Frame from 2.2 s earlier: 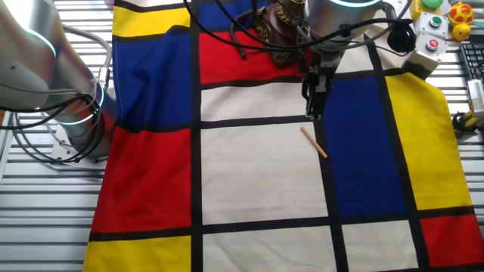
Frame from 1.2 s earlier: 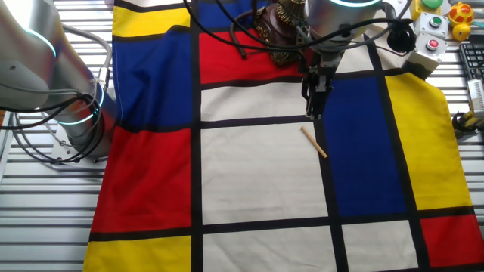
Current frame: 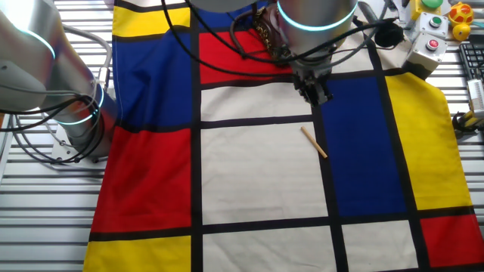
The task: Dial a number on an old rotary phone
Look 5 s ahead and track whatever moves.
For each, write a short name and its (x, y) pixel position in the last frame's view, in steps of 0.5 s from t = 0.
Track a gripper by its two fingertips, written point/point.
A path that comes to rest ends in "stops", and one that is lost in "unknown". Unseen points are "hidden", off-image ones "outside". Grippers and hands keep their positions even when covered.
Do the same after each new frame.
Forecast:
gripper: (305, 92)/(310, 104) (308, 98)/(308, 98) (309, 100)/(309, 100) (320, 111)/(320, 111) (331, 131)/(331, 131) (332, 140)/(332, 140) (334, 140)/(334, 140) (334, 140)/(334, 140) (333, 141)/(334, 141) (329, 149)/(336, 147) (321, 146)/(328, 144)

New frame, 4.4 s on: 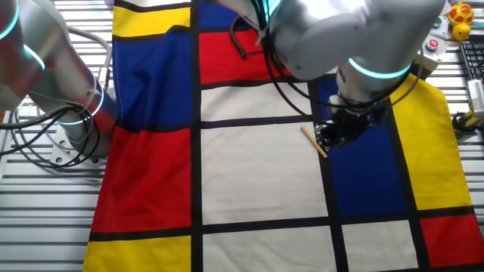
gripper: (329, 149)/(337, 148) (322, 146)/(329, 144) (317, 146)/(325, 144) stops

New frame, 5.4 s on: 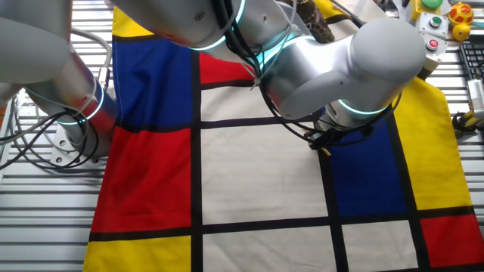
wooden stick: (316, 141) (318, 140) (319, 138) (321, 127) (324, 98) (323, 95) (322, 91) (321, 88) (321, 87) (317, 78) (311, 62)
gripper: (318, 149)/(325, 146) (320, 148)/(322, 147) (321, 144)/(323, 144) (322, 130)/(325, 130) (324, 106)/(326, 106) (321, 95)/(323, 95) (321, 95)/(324, 95) (321, 95)/(323, 95) (321, 95)/(323, 95) (316, 81)/(318, 81) (310, 68)/(312, 69)

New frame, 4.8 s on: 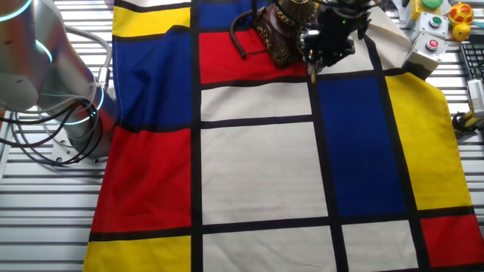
wooden stick: (312, 65) (311, 57) (312, 54) (312, 56) (312, 56) (312, 55) (312, 55) (312, 56) (317, 52) (321, 46) (322, 42)
gripper: (310, 71)/(313, 71) (310, 61)/(312, 62) (312, 62)/(315, 63) (312, 63)/(315, 63) (312, 63)/(314, 63) (312, 63)/(314, 63) (313, 63)/(315, 63) (313, 63)/(315, 63) (320, 59)/(322, 58) (325, 52)/(327, 52) (323, 48)/(326, 48)

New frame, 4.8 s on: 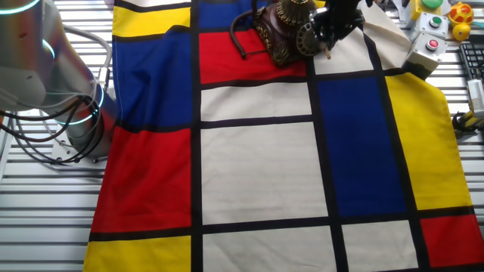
wooden stick: (323, 42) (320, 41) (318, 40) (315, 39) stops
gripper: (323, 50)/(325, 50) (322, 48)/(325, 48) (318, 48)/(320, 48) (316, 48)/(318, 47) stops

